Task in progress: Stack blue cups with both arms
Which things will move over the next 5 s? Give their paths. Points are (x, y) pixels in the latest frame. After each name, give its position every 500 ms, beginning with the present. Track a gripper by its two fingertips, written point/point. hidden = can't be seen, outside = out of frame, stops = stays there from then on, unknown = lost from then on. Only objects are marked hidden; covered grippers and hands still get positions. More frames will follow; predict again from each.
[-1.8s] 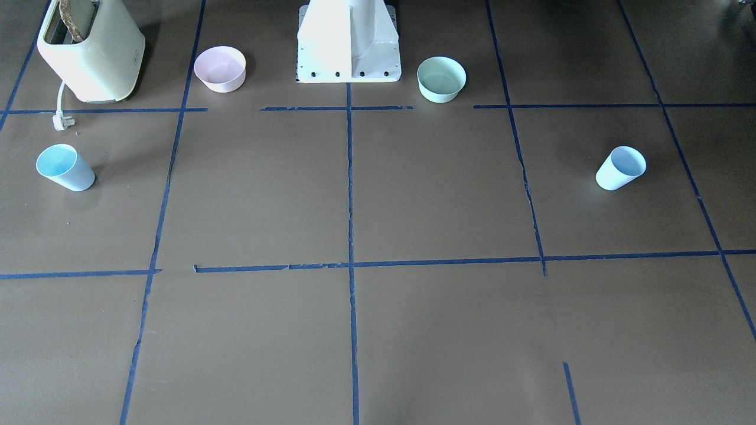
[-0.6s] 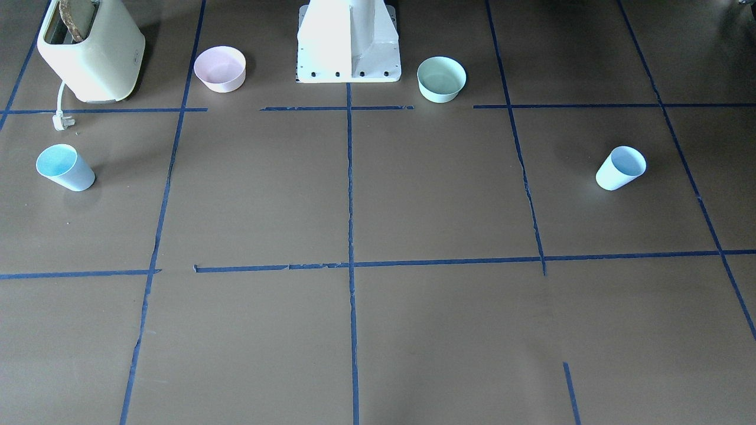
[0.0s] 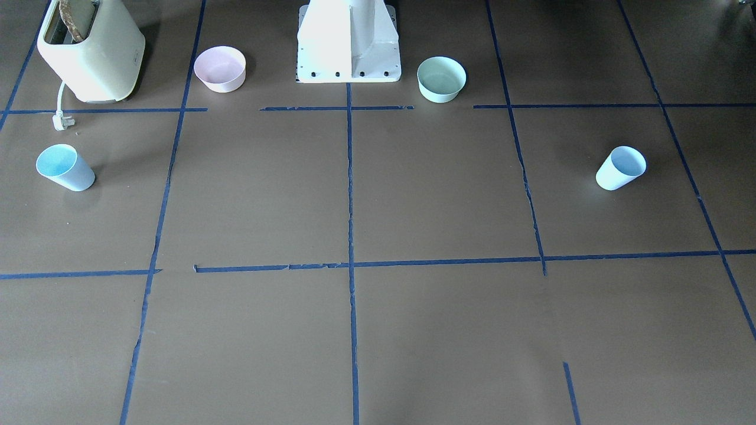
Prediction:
pale blue cup: (620, 168) (620, 168) (620, 168) (620, 168) (620, 168) (615, 169) (593, 177) (470, 189) (372, 201) (351, 209) (348, 209)
robot's left gripper: outside outside/(714, 137) (694, 153)/(655, 151) (677, 155)/(639, 153) (668, 164)/(630, 161) (650, 168)/(615, 166) (612, 177)/(607, 177) (480, 192)/(478, 192) (377, 204)/(376, 205) (368, 210)/(366, 210) (369, 209)/(359, 210)

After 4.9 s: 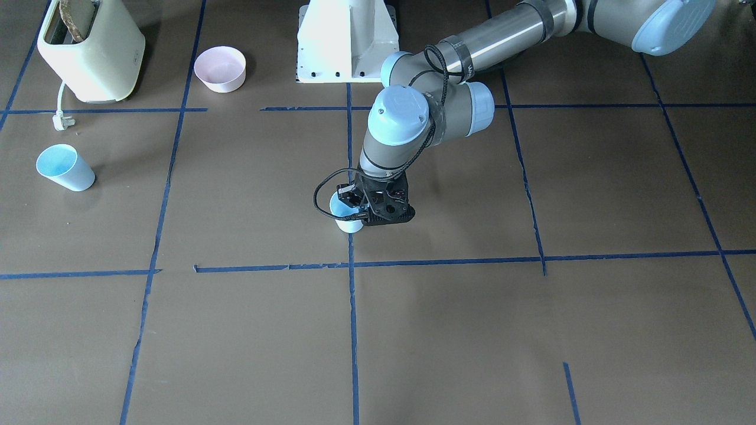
light blue cup: (66, 168) (66, 168) (66, 168) (66, 168) (66, 168) (73, 164) (82, 158) (141, 162) (246, 173) (328, 183) (347, 191)
robot's left gripper: (367, 210)/(361, 210) (386, 210)/(350, 212) (401, 206)/(359, 209) (403, 206)/(361, 209) (403, 206)/(361, 209) (402, 205)/(360, 207) (427, 200)/(382, 200) (469, 189)/(424, 188) (478, 184)/(434, 183) stops
robot's right gripper: outside outside (12, 152)/outside (44, 157)/(4, 164) (58, 158)/(19, 166) (66, 164)/(32, 170) (65, 169)/(62, 169) (116, 165)/(115, 165) (256, 174)/(254, 174) (311, 186)/(309, 186) (330, 195)/(328, 195)

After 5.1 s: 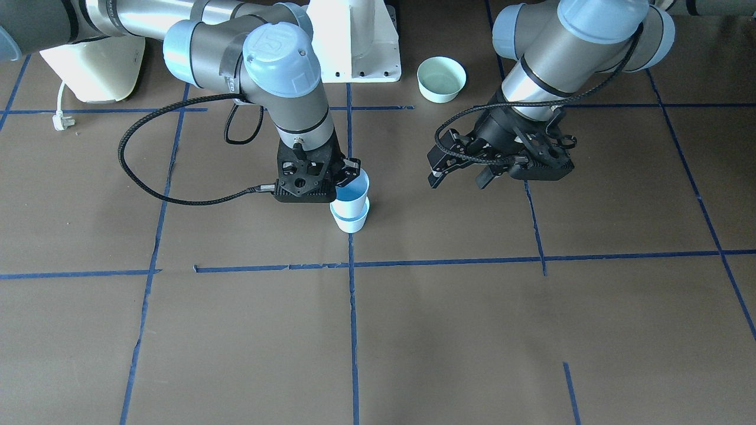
robot's left gripper: (476, 185)/(432, 184) (475, 185)/(431, 184) (475, 185)/(431, 184) (474, 184)/(430, 182) (502, 191)/(459, 189) (605, 203)/(561, 197) (743, 201)/(691, 190) outside outside outside outside
robot's right gripper: (331, 195)/(330, 195) (336, 193)/(334, 193) (335, 196)/(333, 196) (341, 196)/(327, 195) (300, 193)/(253, 194) (141, 208)/(86, 216) outside outside outside outside outside

